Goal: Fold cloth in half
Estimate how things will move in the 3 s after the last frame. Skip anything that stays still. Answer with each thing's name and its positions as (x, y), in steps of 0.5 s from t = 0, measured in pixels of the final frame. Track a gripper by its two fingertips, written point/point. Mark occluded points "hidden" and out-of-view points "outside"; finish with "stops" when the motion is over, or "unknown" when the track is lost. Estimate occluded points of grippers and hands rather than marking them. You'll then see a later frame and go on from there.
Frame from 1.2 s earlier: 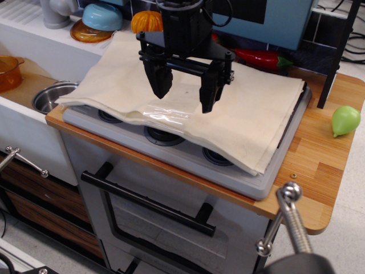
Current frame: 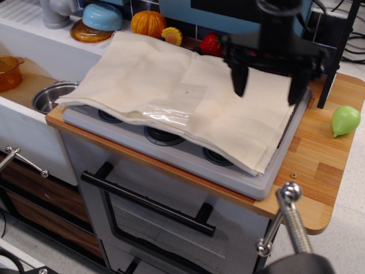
cream cloth: (184, 100) (184, 100) (179, 98) (173, 96) (166, 90) (154, 75) (145, 67)
black robot gripper: (240, 96)/(293, 104) (250, 109)/(298, 122) (250, 111)/(288, 121) (247, 111)/(274, 116) (228, 88)/(247, 90) (179, 38)/(194, 41) (136, 22)/(148, 26)

